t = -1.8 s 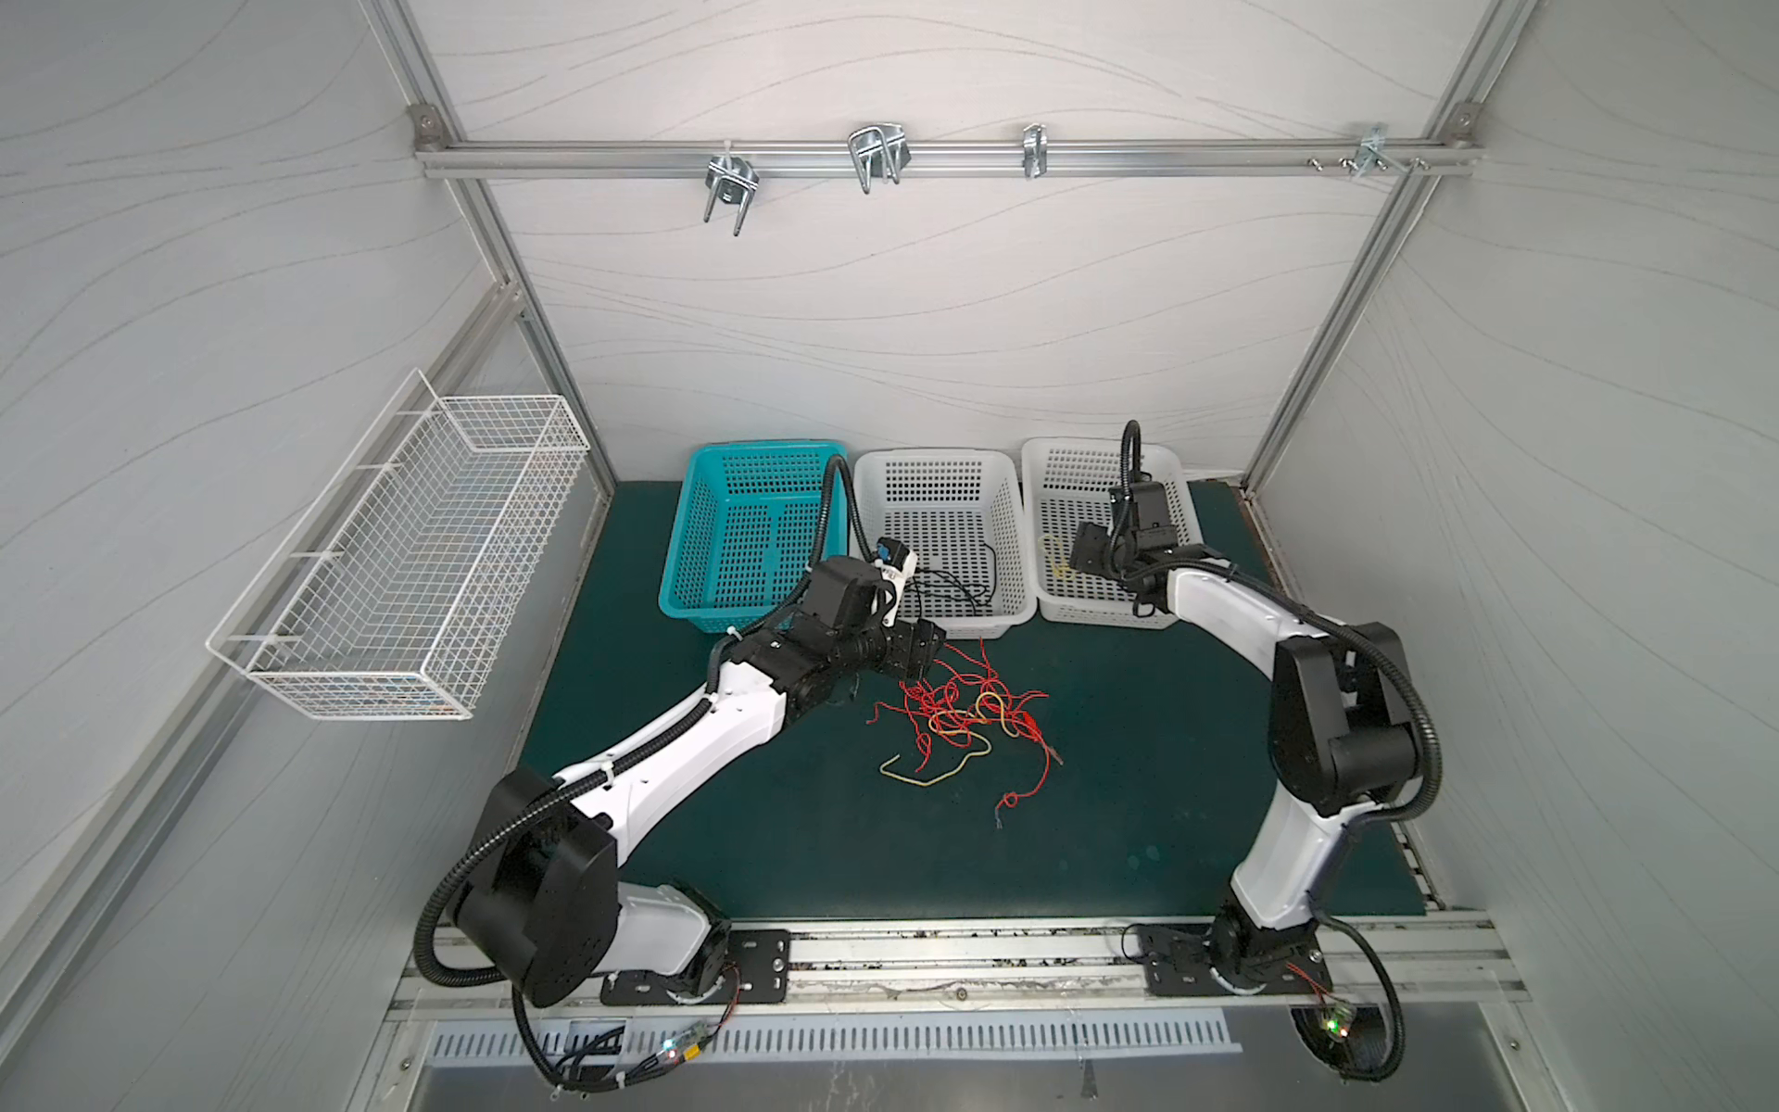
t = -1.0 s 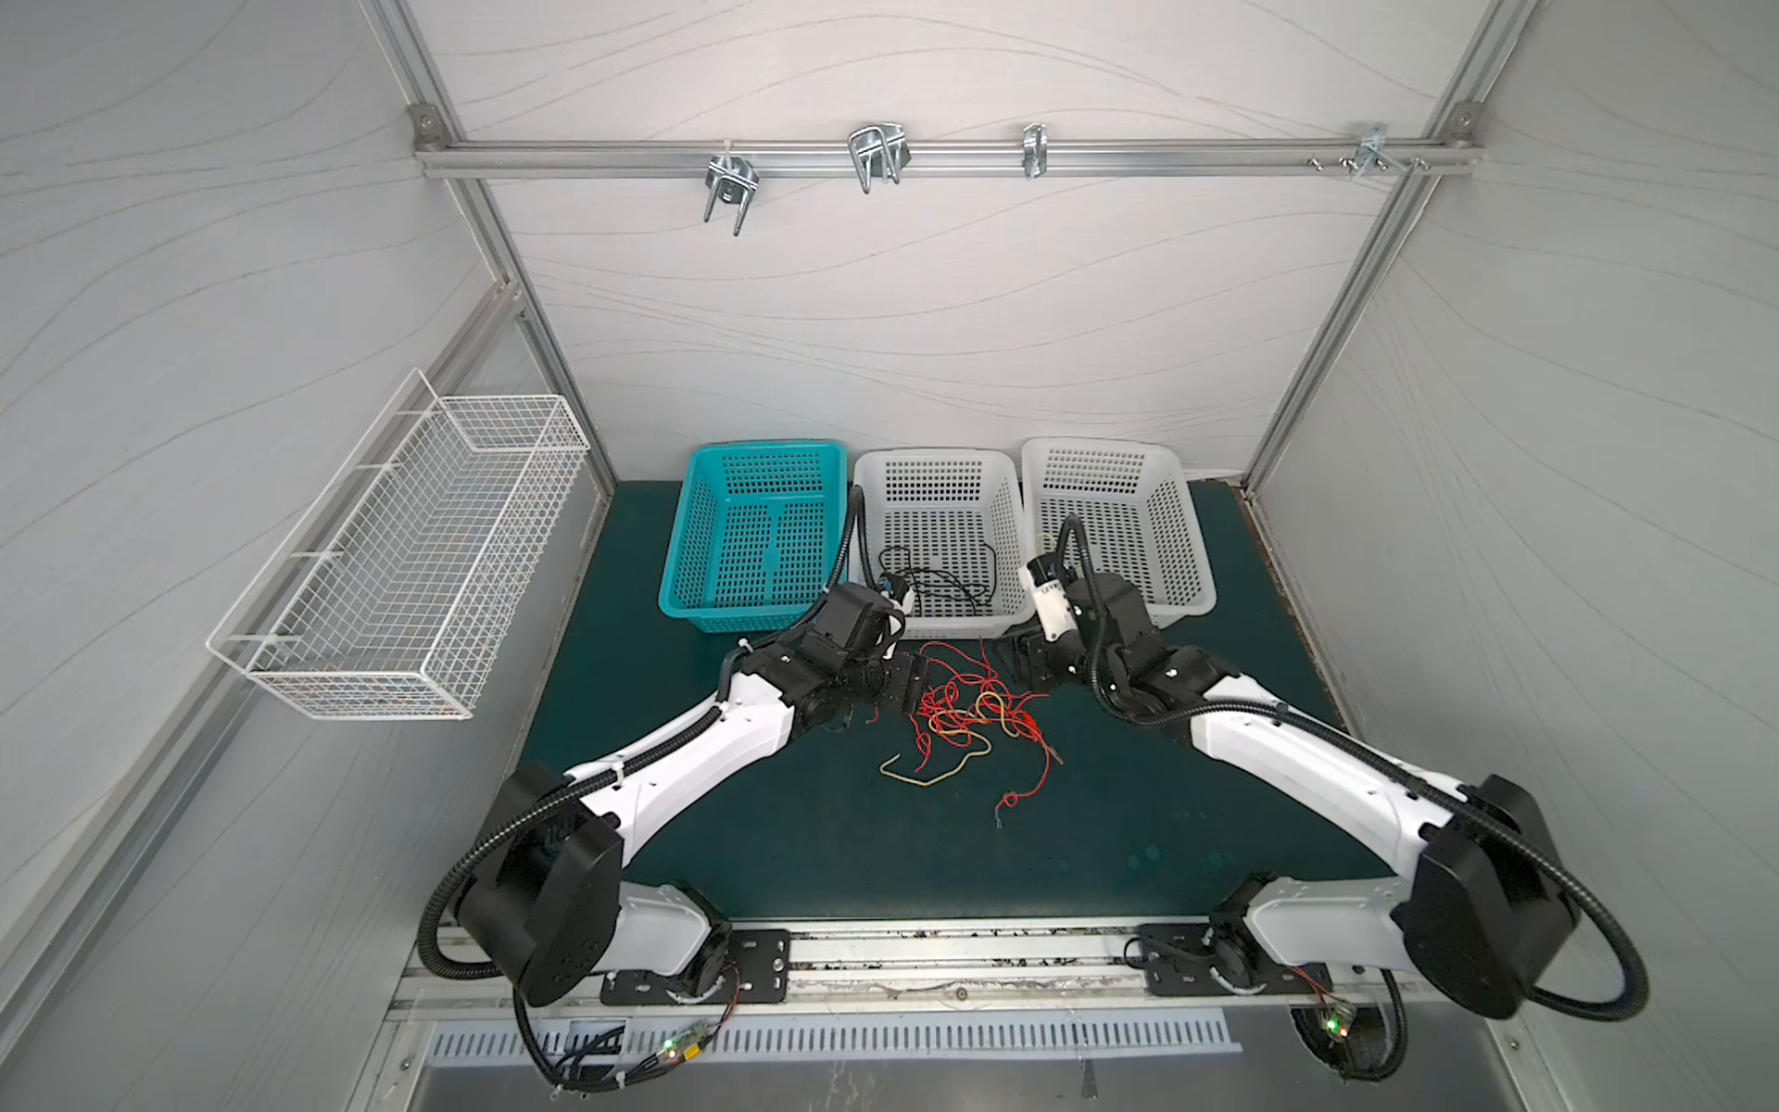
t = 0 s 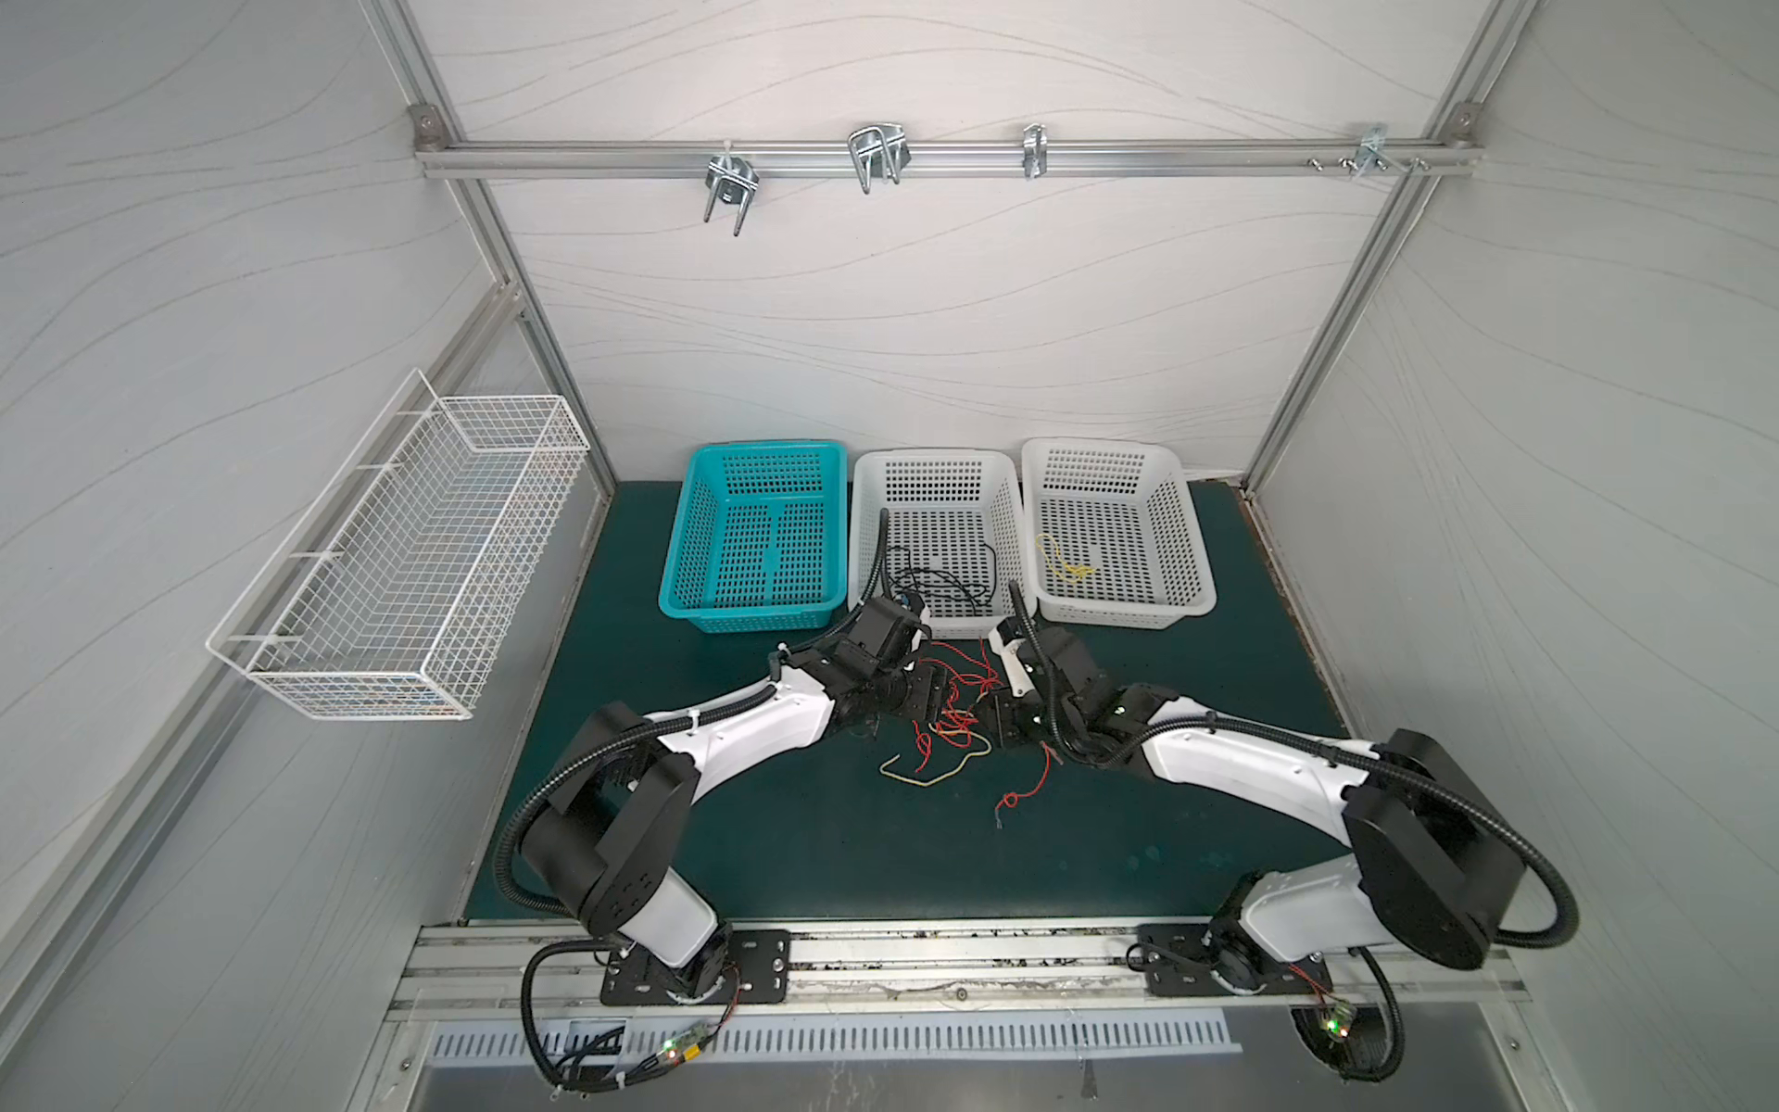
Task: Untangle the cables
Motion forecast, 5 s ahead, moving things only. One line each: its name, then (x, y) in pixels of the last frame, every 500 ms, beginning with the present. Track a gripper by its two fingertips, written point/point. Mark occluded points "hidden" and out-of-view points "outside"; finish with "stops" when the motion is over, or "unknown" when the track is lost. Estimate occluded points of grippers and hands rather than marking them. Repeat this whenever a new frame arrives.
yellow cable: (959, 734) (959, 734) (958, 729) (960, 716) (983, 701) (999, 702) (998, 704) (989, 696) (986, 689) (982, 678) (994, 666)
left gripper: (939, 687)/(926, 714) (945, 692)/(931, 714) (940, 694)/(932, 708) (943, 686)/(935, 700) (944, 685)/(938, 696) (940, 684)/(934, 695) (944, 681)/(935, 697) (965, 679)/(954, 704) (979, 668)/(968, 695) stops
right gripper: (981, 703)/(990, 731) (981, 698)/(987, 723) (976, 696)/(982, 710) (992, 683)/(998, 696) (1034, 658)/(1038, 670) (1044, 639)/(1047, 650) (1017, 618)/(1020, 629) (1005, 599)/(1008, 611) (998, 594)/(1001, 605) (998, 583)/(1001, 594) (1005, 576)/(1008, 587)

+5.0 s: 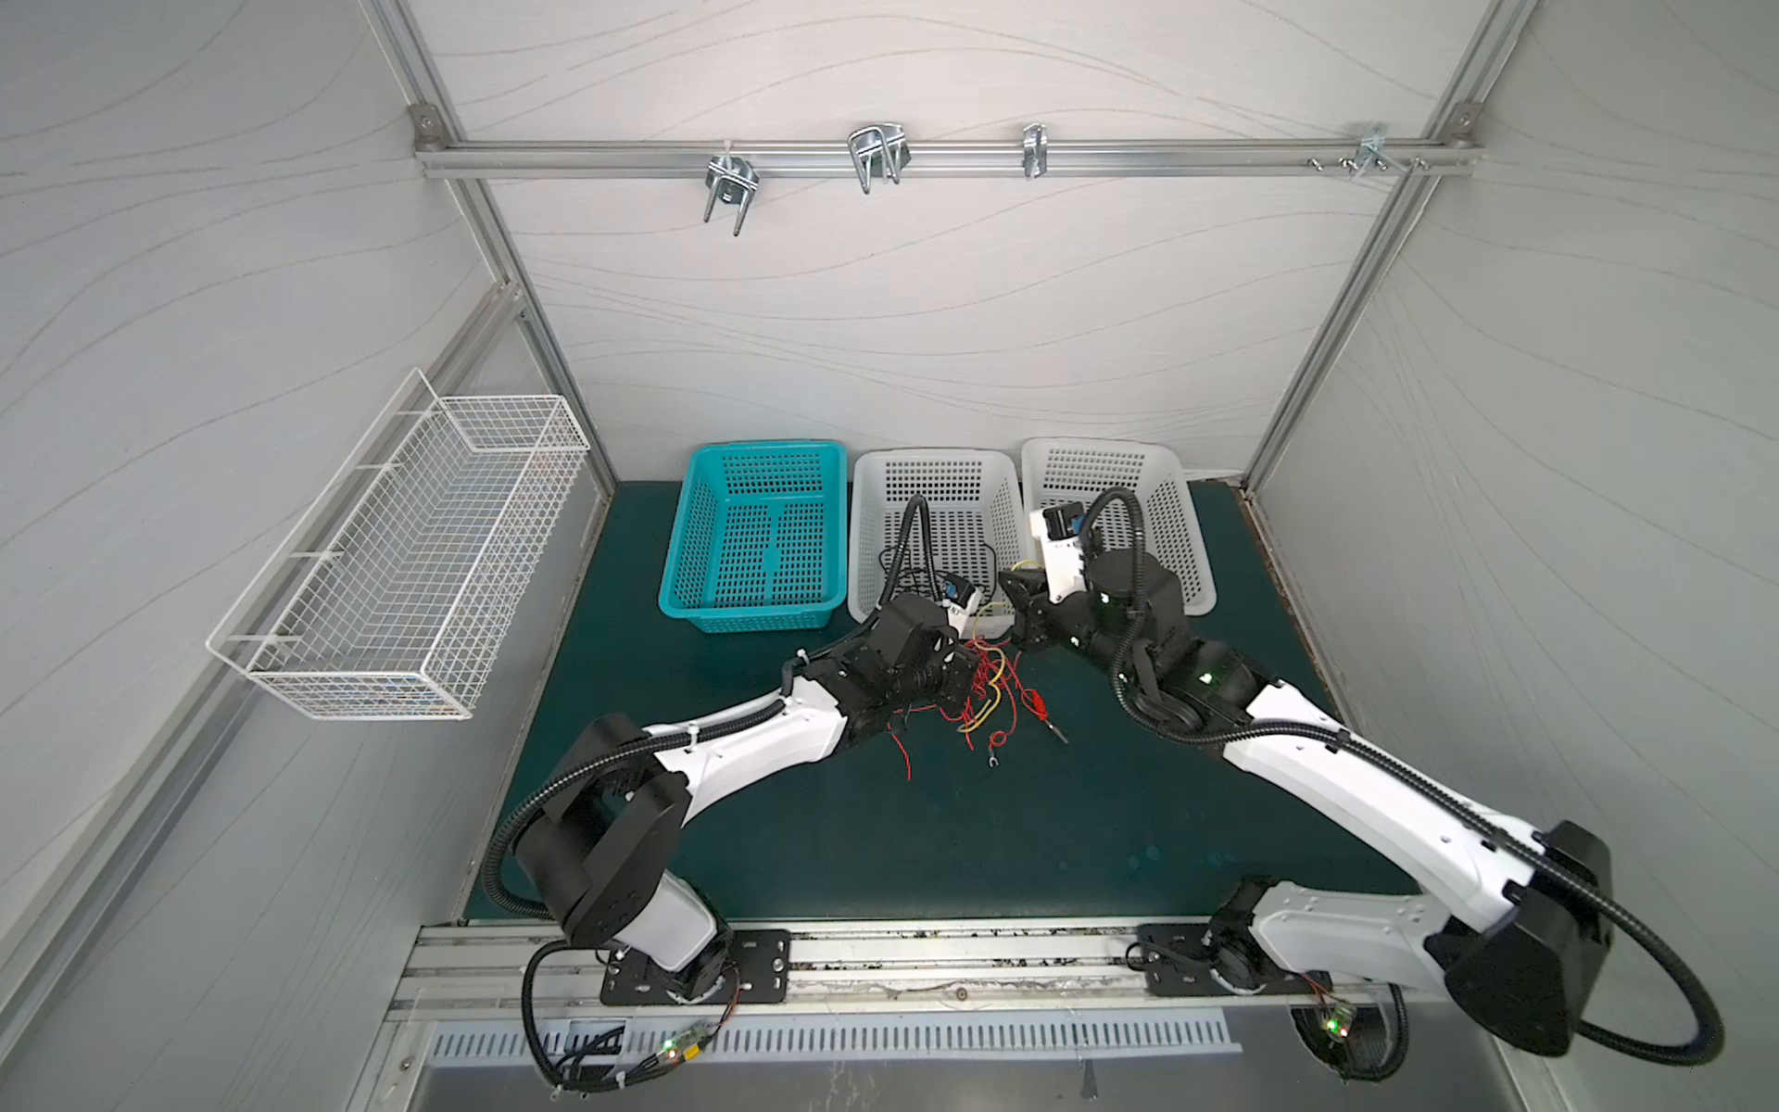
yellow cable: (992, 667) (1010, 650) (1037, 641) (1061, 627) (1075, 597) (1133, 592) (1130, 577) (1141, 543) (1146, 537) (1131, 561) (1109, 557)
red cable with alligator clip: (1017, 689) (1017, 683) (1007, 697) (999, 723) (985, 740) (981, 757) stops
long red cable: (965, 698) (971, 709) (959, 706) (947, 706) (945, 713) (931, 712) stops
left gripper: (978, 670)/(970, 689) (963, 674)/(957, 689) (945, 682)/(939, 694) (927, 694)/(921, 705) (921, 699)/(914, 710) (904, 703)/(895, 712) stops
right gripper: (1001, 575)/(1004, 587) (1069, 586)/(1072, 598) (1142, 598)/(1145, 609) (1181, 589)/(1184, 600) (1190, 554)/(1193, 565) (1228, 540)/(1231, 551) (1194, 531)/(1197, 542) (1226, 487)/(1229, 498) (1217, 496)/(1220, 507) (1141, 543)/(1143, 554) (1105, 549)/(1107, 562)

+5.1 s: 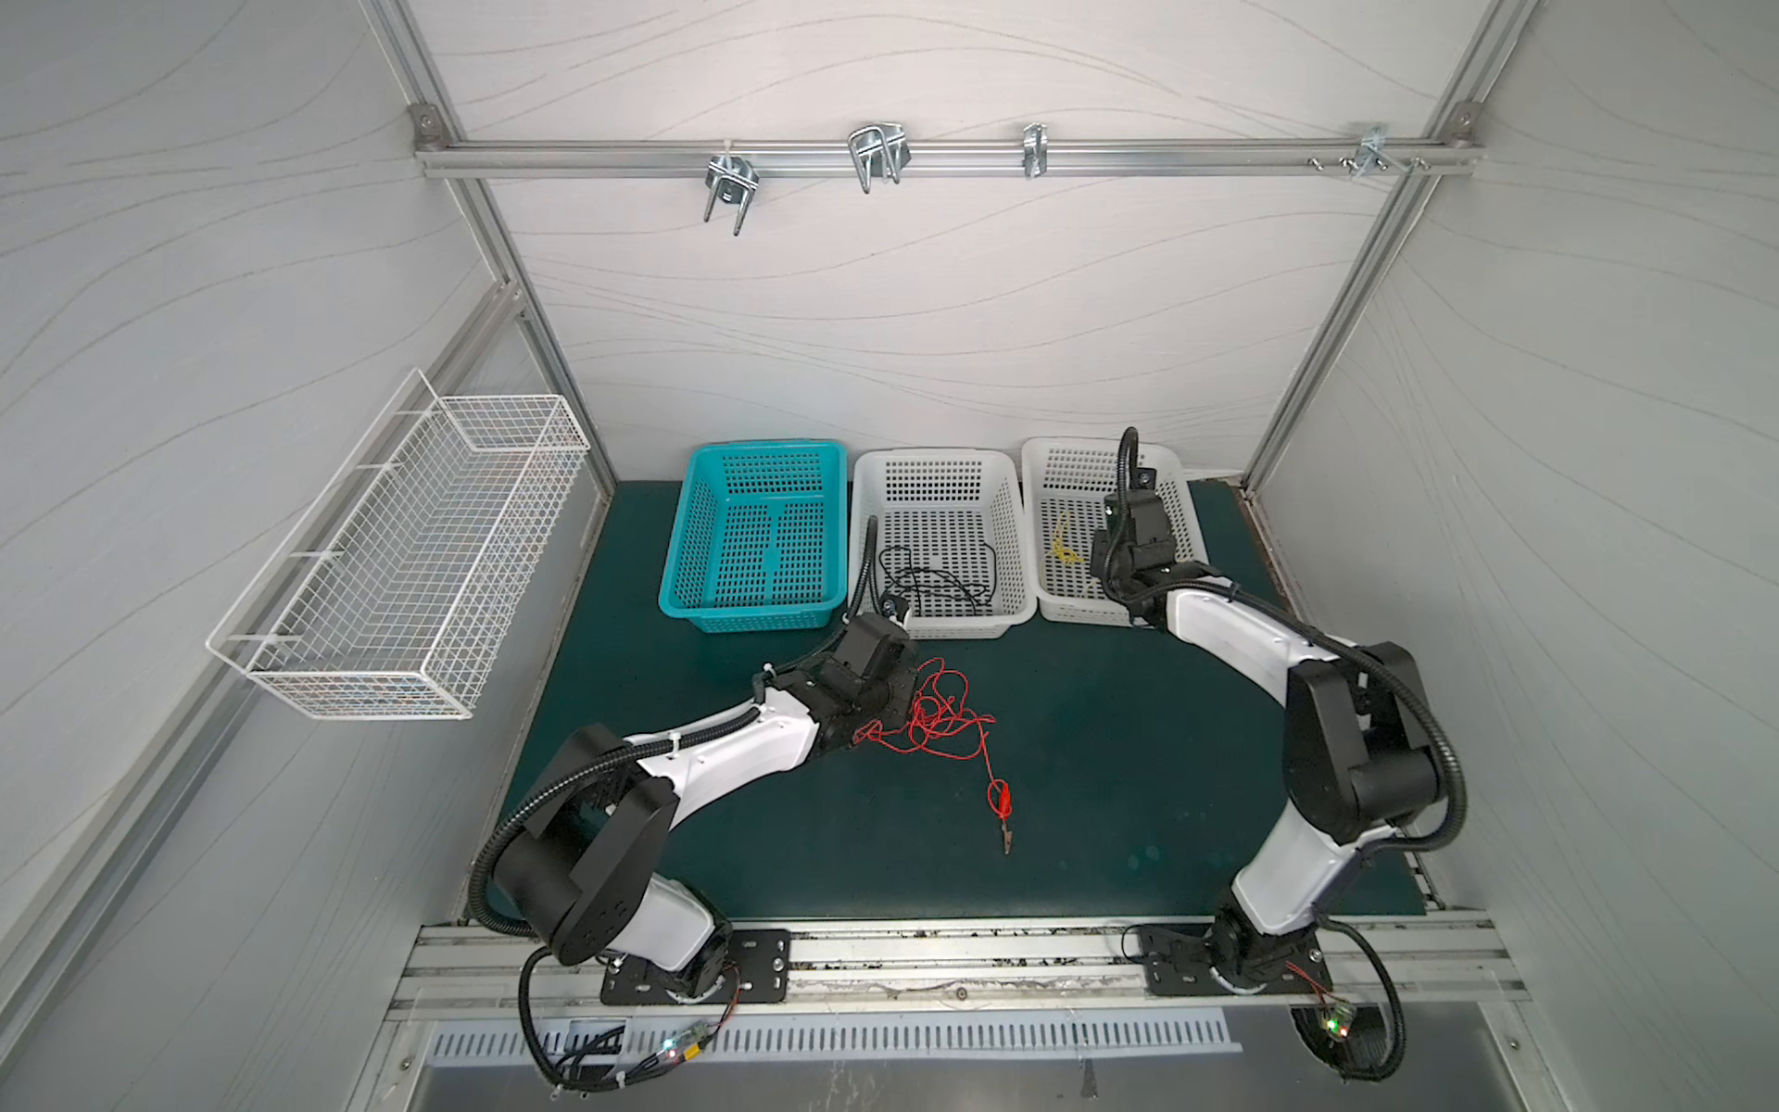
right gripper: (1095, 550)/(1098, 564) (1088, 554)/(1089, 574) (1102, 552)/(1098, 578) (1104, 541)/(1099, 569) (1092, 540)/(1089, 567) (1043, 592)/(1044, 618) (984, 659)/(991, 683) (943, 710)/(954, 733) (973, 705)/(986, 729) (985, 712)/(999, 735) (1014, 713)/(1028, 738)

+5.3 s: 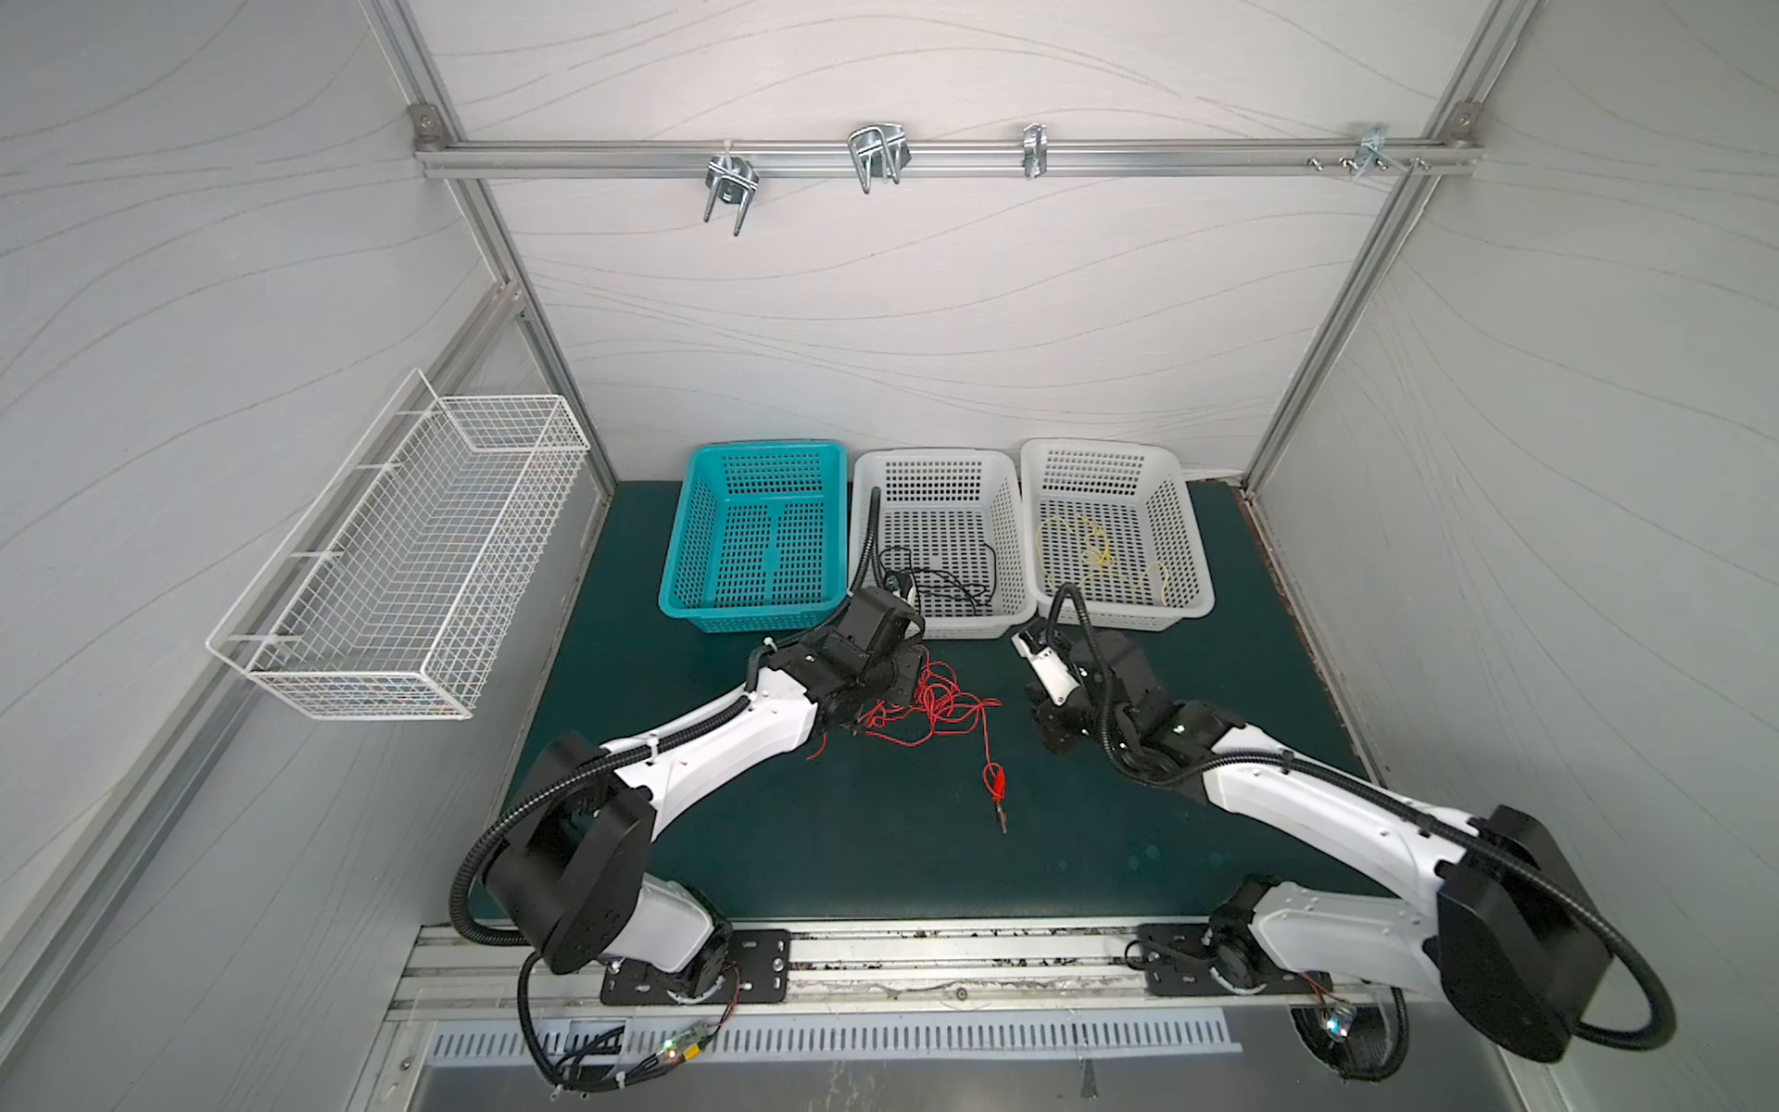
red cable with alligator clip: (978, 742) (977, 744) (976, 745) (965, 751) (967, 751) (992, 689) (1016, 647) (1008, 613) (1004, 602) (990, 614) (987, 621)
left gripper: (923, 670)/(915, 684) (920, 671)/(912, 685) (917, 673)/(909, 687) (912, 676)/(903, 689) (906, 676)/(898, 689) (884, 676)/(873, 692) (884, 678)/(873, 695) (884, 674)/(873, 697) (888, 657)/(879, 689) (929, 649)/(919, 682) (964, 616)/(951, 648)
right gripper: (1034, 712)/(1048, 739) (1009, 716)/(1023, 742) (984, 720)/(998, 745) (967, 737)/(978, 759) (970, 742)/(978, 753) (1037, 678)/(1042, 689) (1070, 626)/(1073, 637) (1042, 572)/(1045, 583) (1021, 562)/(1024, 573) (993, 575)/(996, 586) (994, 582)/(997, 593)

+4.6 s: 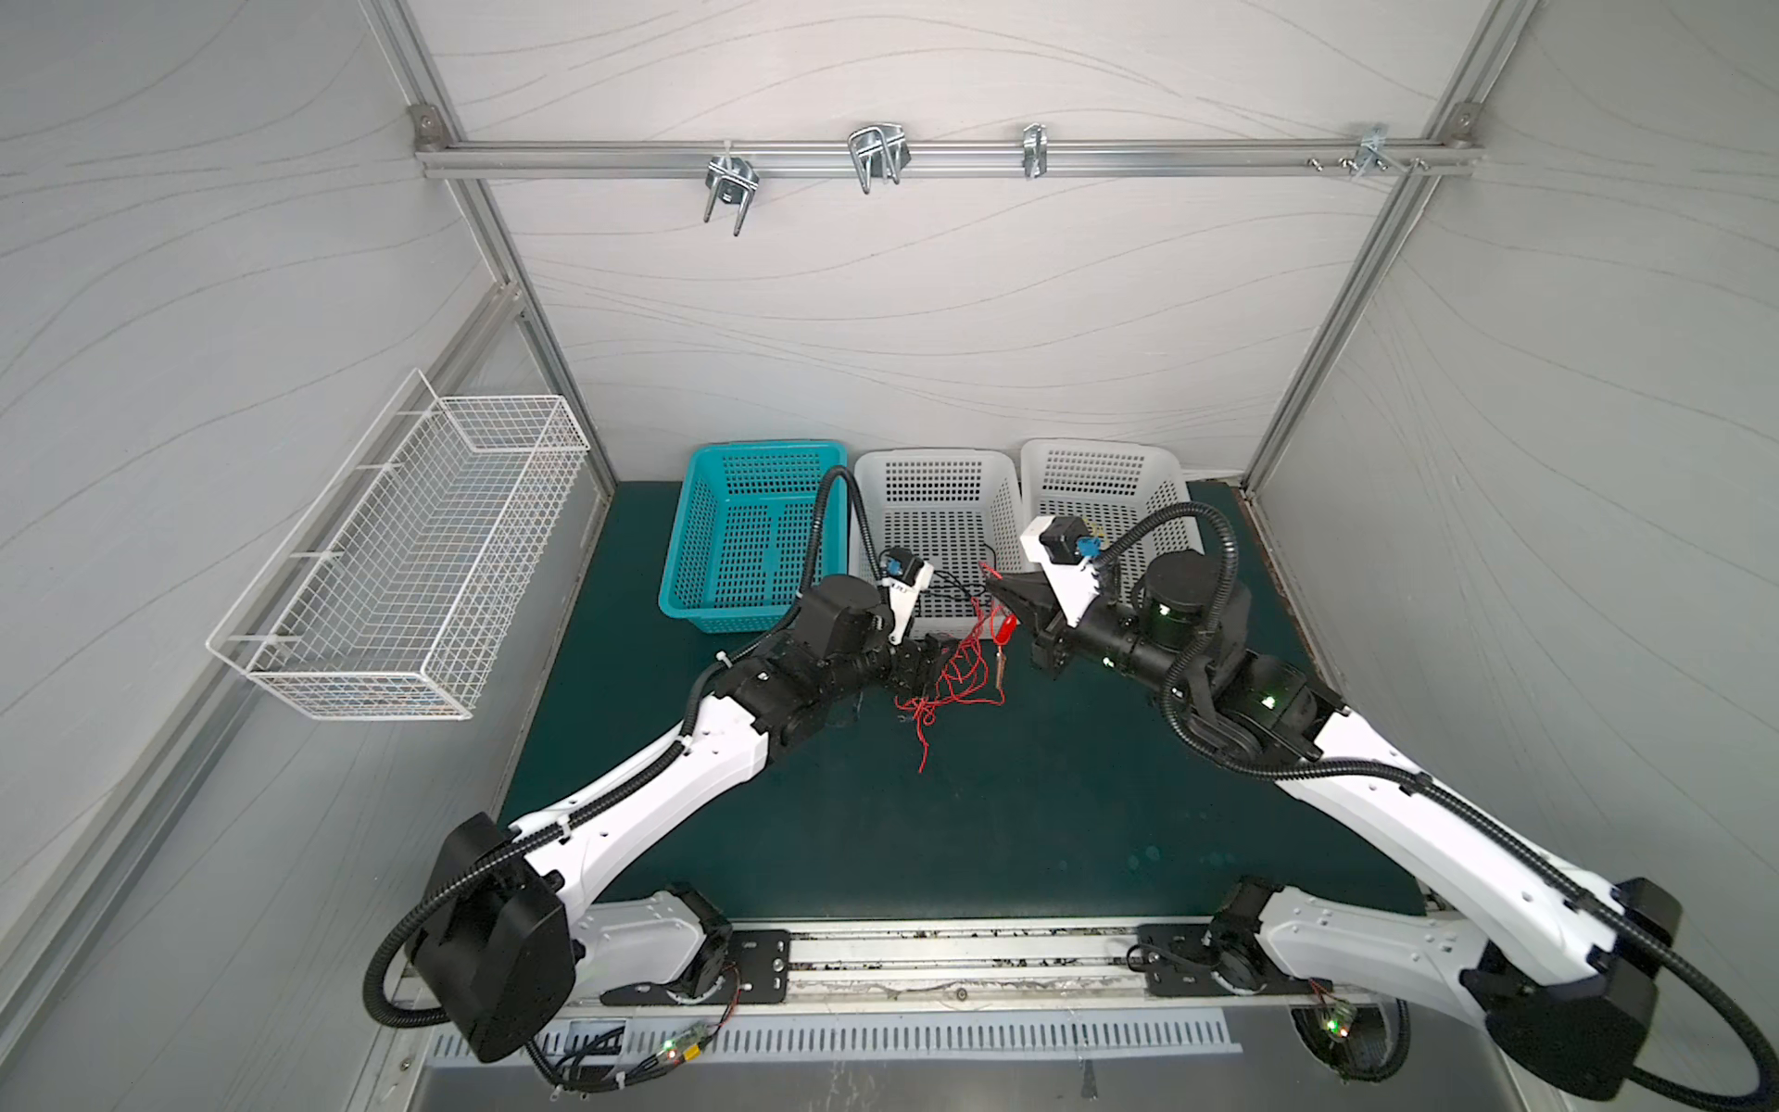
red cable with alligator clip: (987, 617) (987, 622) (981, 631) (944, 634) (933, 640) (932, 644) (931, 645) (928, 649) (924, 649) (913, 614) (886, 591)
left gripper: (939, 648)/(928, 681) (970, 608)/(956, 639) (965, 592)/(958, 610) (964, 591)/(958, 603) (969, 599)/(963, 610) (970, 600)/(965, 612) (970, 598)/(965, 609) (966, 603)/(961, 614) (960, 603)/(955, 615) (949, 562)/(943, 575) (914, 525)/(909, 539)
right gripper: (987, 578)/(990, 589) (996, 583)/(999, 594) (996, 615)/(997, 630) (1026, 642)/(1034, 667) (991, 656)/(1006, 686) (956, 650)/(973, 681) (955, 654)/(970, 683) (948, 653)/(961, 680) (944, 656)/(955, 681) (974, 695)/(985, 725) (1012, 703)/(1021, 736)

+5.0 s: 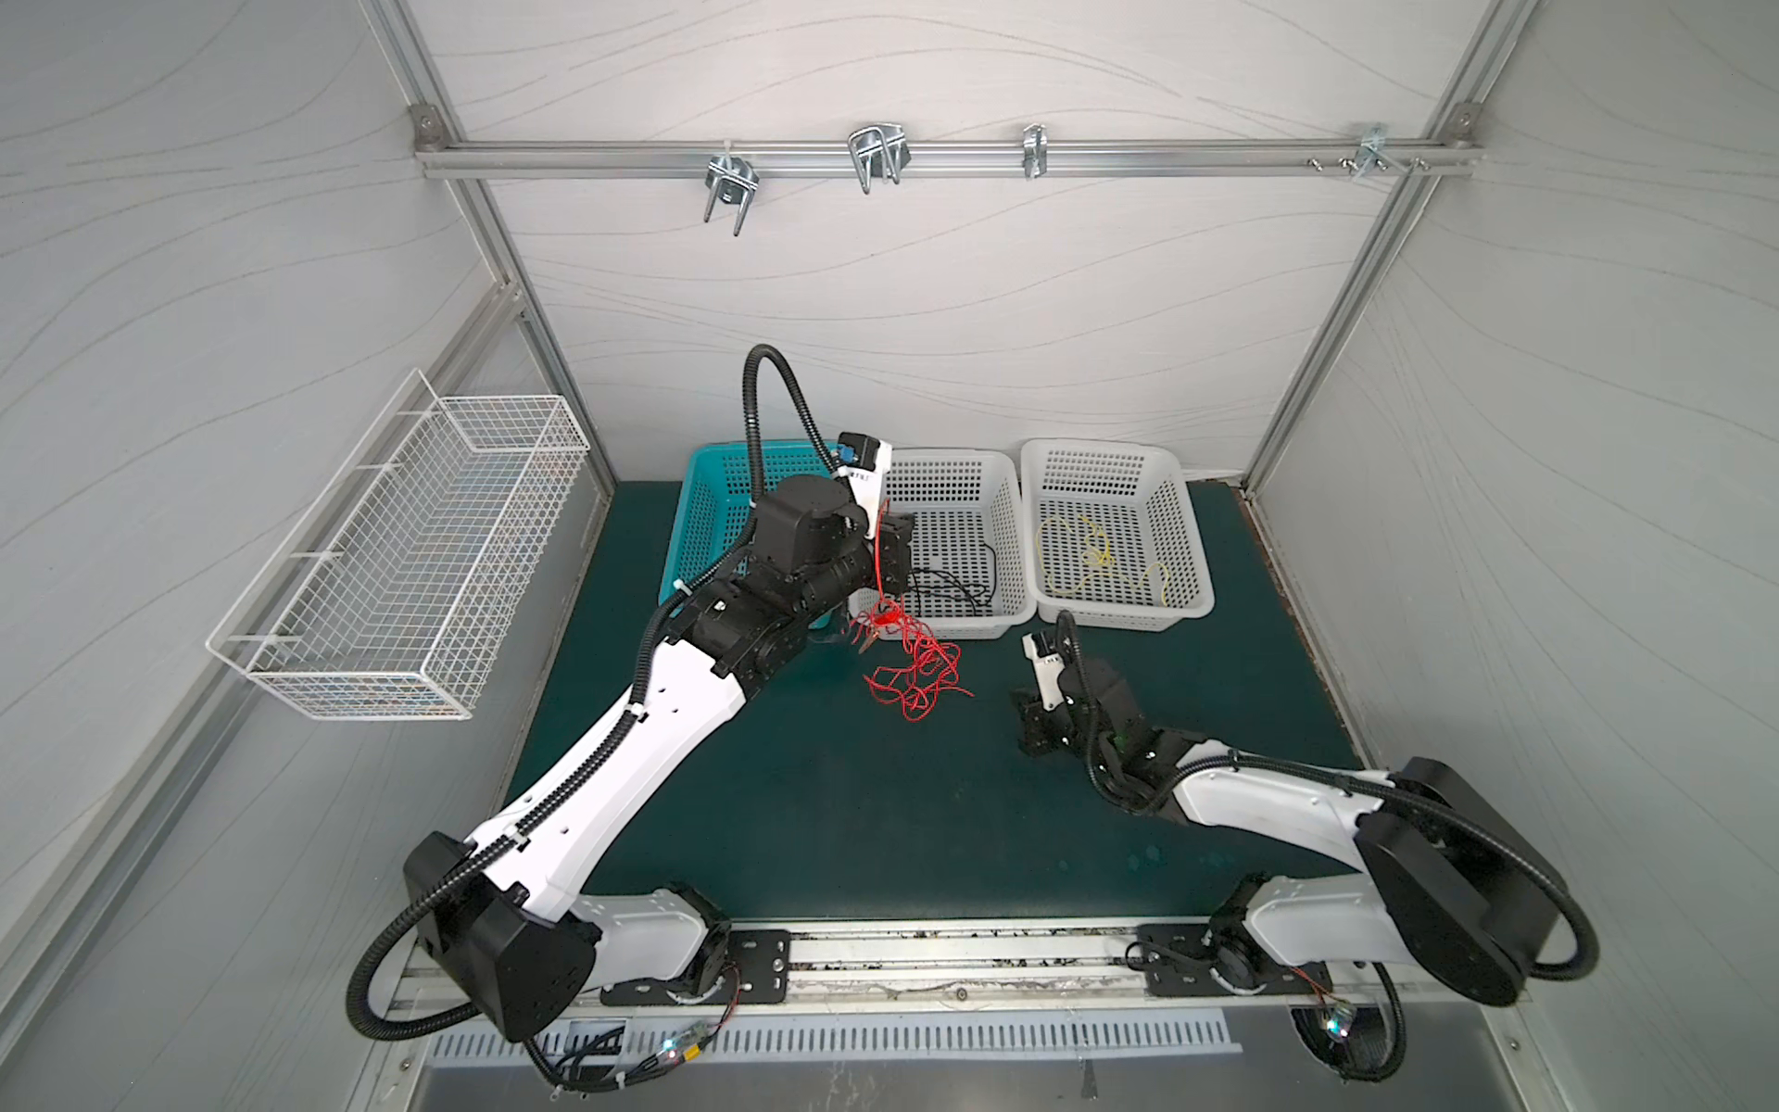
red cable with alligator clip: (884, 589) (906, 612) (904, 617) (869, 603) (841, 600) (820, 605) (818, 585) (789, 547) (783, 544) (785, 563) (781, 575)
long red cable: (915, 670) (917, 681) (910, 679) (967, 672) (1022, 670) (1042, 695) (1001, 700) (966, 705) (943, 710) (929, 711) (923, 709)
left gripper: (912, 523)/(906, 537) (942, 556)/(937, 570) (942, 568)/(937, 582) (886, 566)/(881, 580) (844, 564)/(838, 578) (823, 564)/(817, 578) (815, 539)/(809, 552) (786, 498)/(778, 507) (783, 500)/(773, 507) (784, 525)/(768, 531) (778, 539)/(753, 545)
right gripper: (1015, 703)/(1023, 737) (956, 662)/(970, 692) (956, 671)/(963, 687) (1024, 685)/(1028, 697) (1096, 700)/(1099, 711) (1125, 715)/(1128, 726) (1075, 714)/(1078, 728) (1038, 712)/(1041, 726) (1011, 705)/(1014, 719) (996, 700)/(1000, 715) (984, 692)/(990, 709)

